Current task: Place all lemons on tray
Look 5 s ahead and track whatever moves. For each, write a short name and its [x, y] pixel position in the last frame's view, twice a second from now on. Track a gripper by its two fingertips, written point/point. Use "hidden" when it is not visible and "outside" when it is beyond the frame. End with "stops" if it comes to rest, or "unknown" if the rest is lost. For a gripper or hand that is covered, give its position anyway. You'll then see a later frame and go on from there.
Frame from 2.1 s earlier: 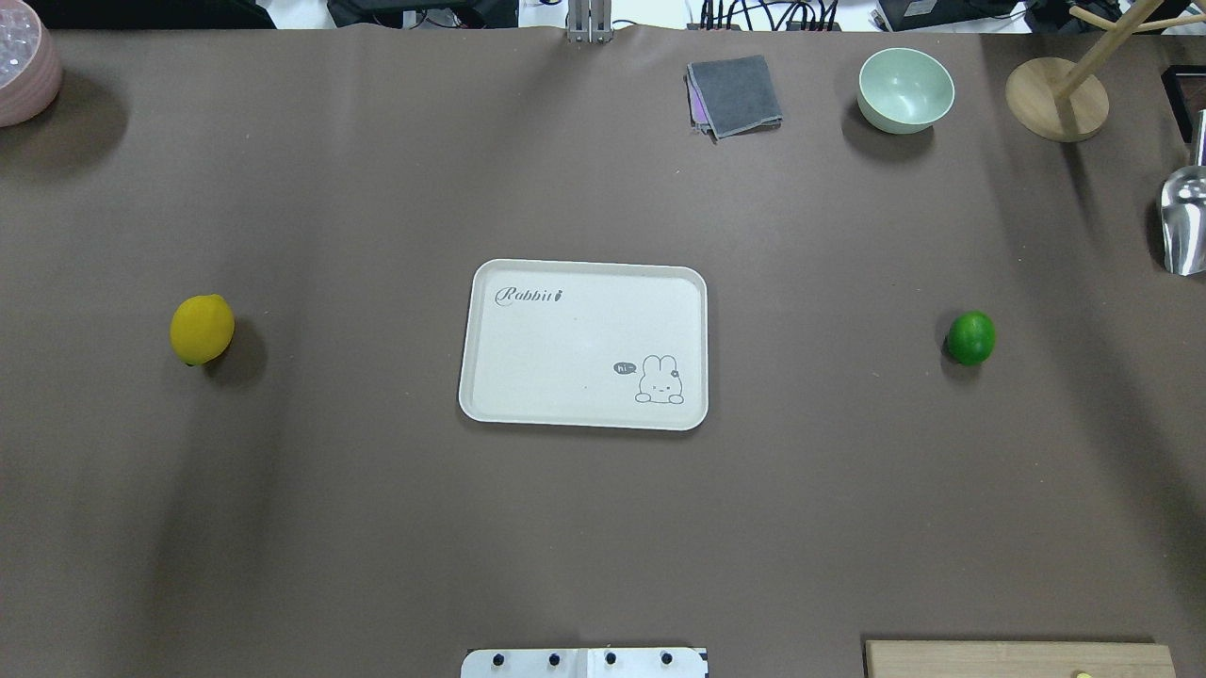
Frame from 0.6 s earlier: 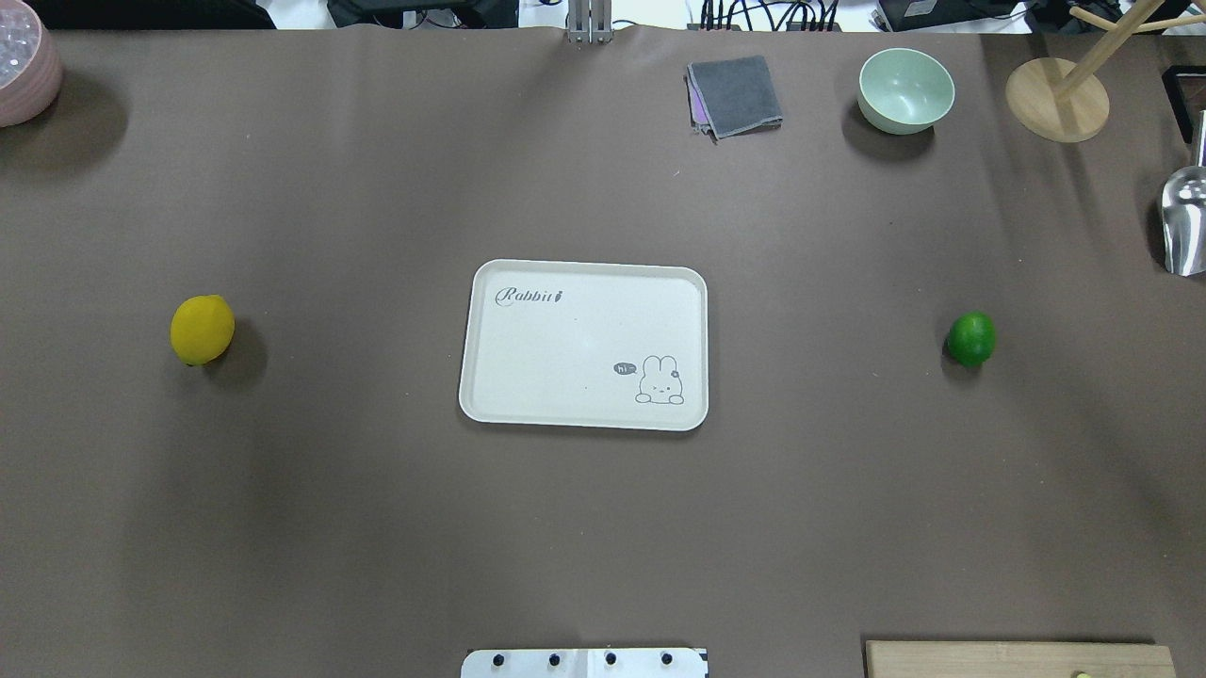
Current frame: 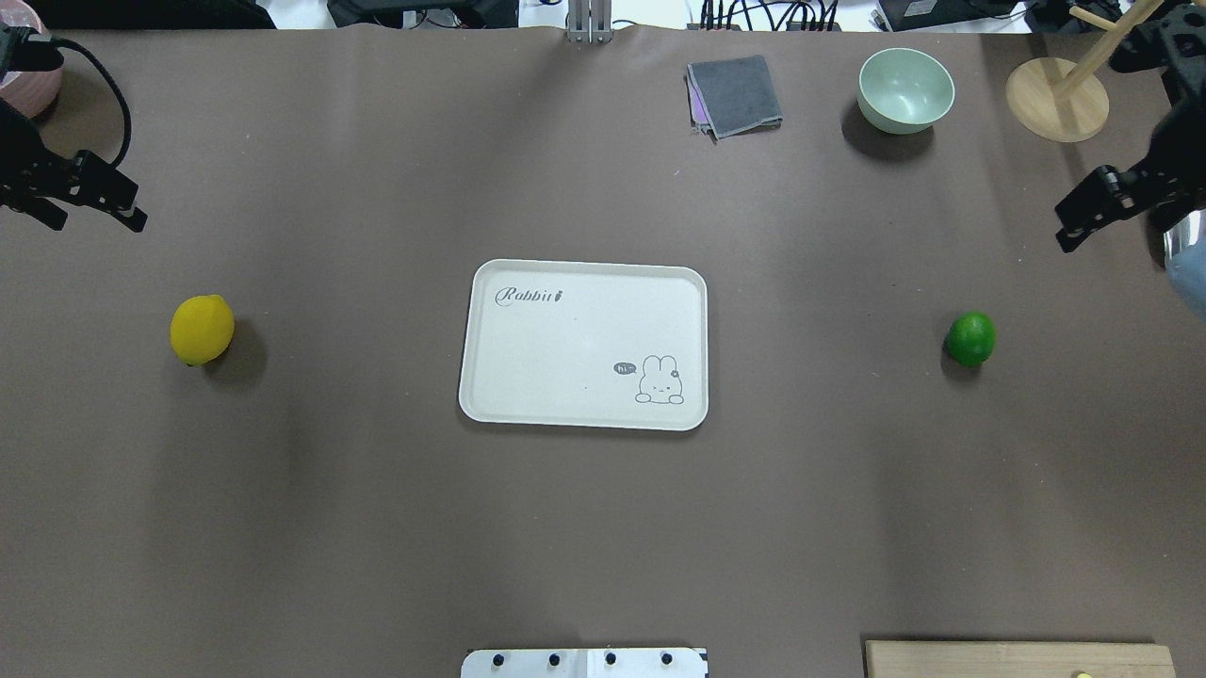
robot's left gripper: [63, 222]/[138, 225] [43, 266]/[122, 263] [59, 321]/[137, 317] [139, 345]/[210, 340] [158, 340]/[228, 335] [159, 339]/[228, 336] [161, 337]/[228, 337] [168, 333]/[233, 333] [172, 330]/[234, 330] [174, 331]/[225, 332] [169, 327]/[216, 327]
robot's right gripper: [1066, 245]/[1152, 227] [969, 283]/[1043, 262] [996, 314]/[1065, 292] [1009, 324]/[1078, 306] [978, 330]/[1045, 316] [954, 336]/[1022, 325] [948, 344]/[1016, 334] [951, 350]/[1018, 340] [959, 355]/[1018, 346] [962, 354]/[1000, 349] [953, 350]/[991, 344]

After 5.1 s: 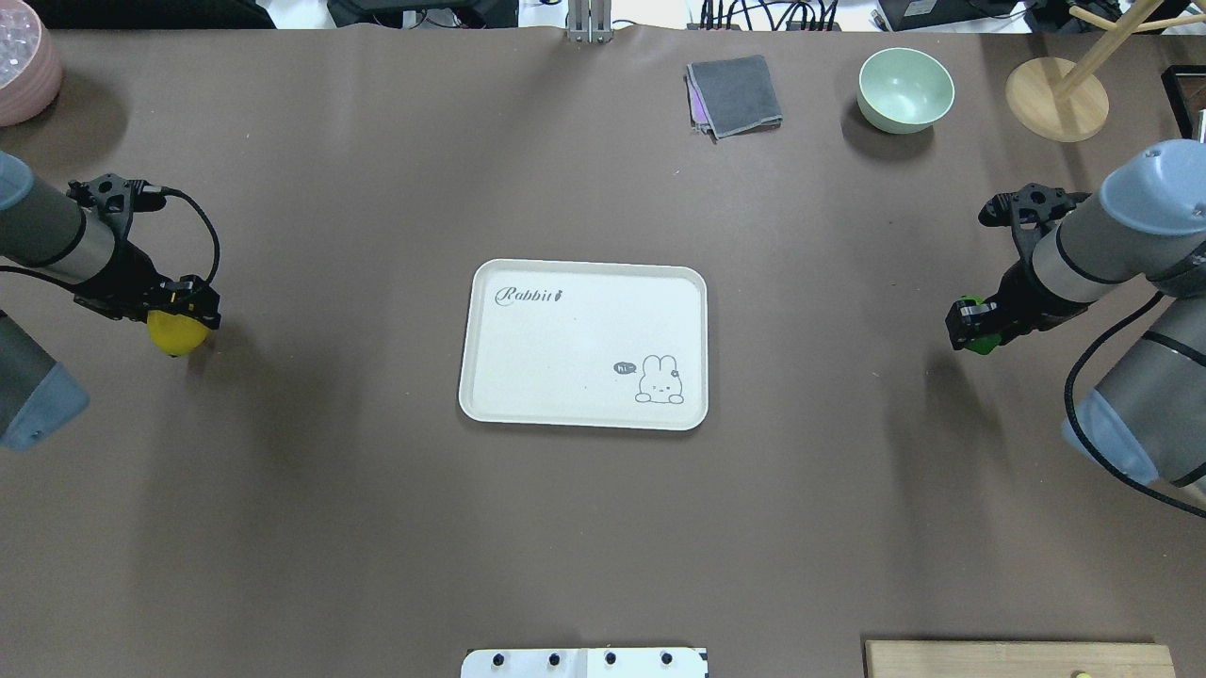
yellow lemon: [179, 322] [223, 270] [306, 218] [379, 286] [437, 336] [475, 343] [491, 348] [499, 350] stops
green lemon: [980, 324] [973, 277] [927, 235] [802, 267] [717, 300] [686, 305] [672, 320] [662, 335] stops
robot's left gripper: [168, 322]/[216, 322] [199, 264]/[254, 260] [285, 227]/[347, 219] [357, 298]/[417, 289] [417, 350]/[474, 338] [451, 349]/[503, 338] [471, 354]/[521, 342] [476, 355]/[524, 344] [476, 355]/[525, 344] [469, 352]/[535, 338] [403, 317]/[476, 308]
robot's right gripper: [955, 344]/[994, 339] [960, 279]/[1006, 276] [898, 252]/[947, 250] [774, 286]/[820, 284] [688, 324]/[731, 324] [664, 325]/[705, 324] [654, 332]/[694, 331] [642, 357]/[680, 357] [638, 364]/[679, 363] [624, 352]/[693, 352] [708, 325]/[782, 324]

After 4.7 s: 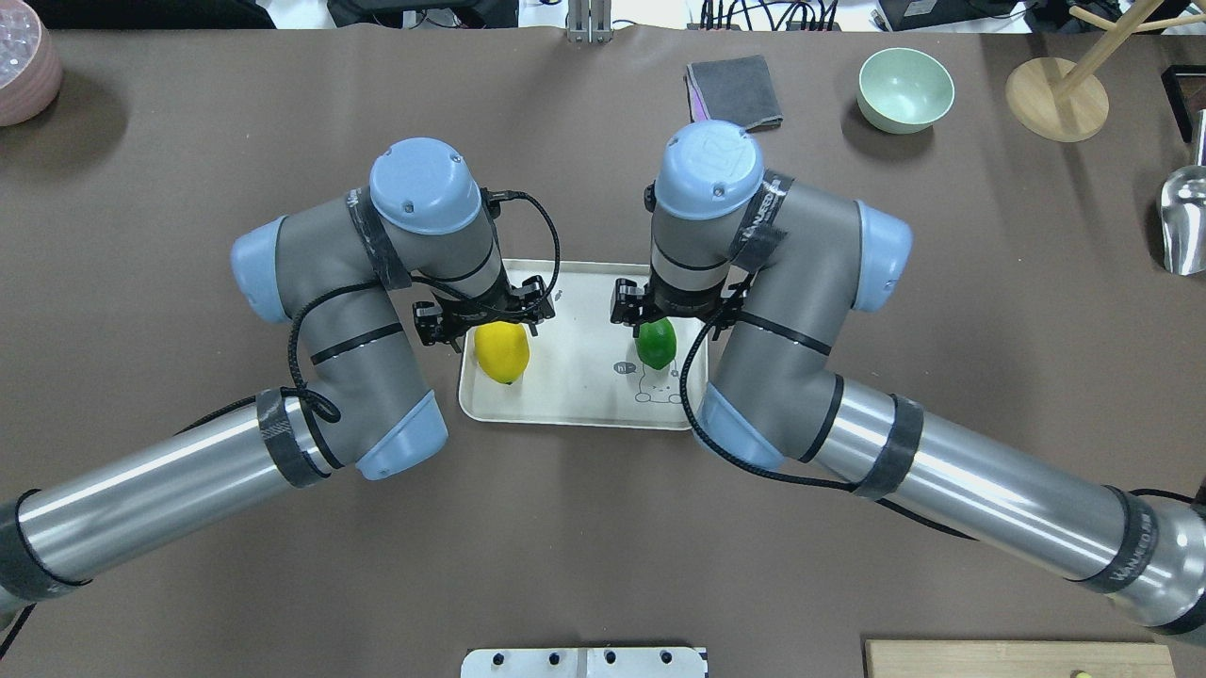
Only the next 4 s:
robot's left gripper: [459, 343]/[528, 329] [331, 286]/[406, 282] [139, 219]/[216, 224] outside/[34, 220] outside outside outside outside outside
robot's right gripper: [641, 336]/[713, 337] [793, 316]/[869, 311] [995, 272]/[1070, 258] [1204, 238]/outside outside outside outside outside outside

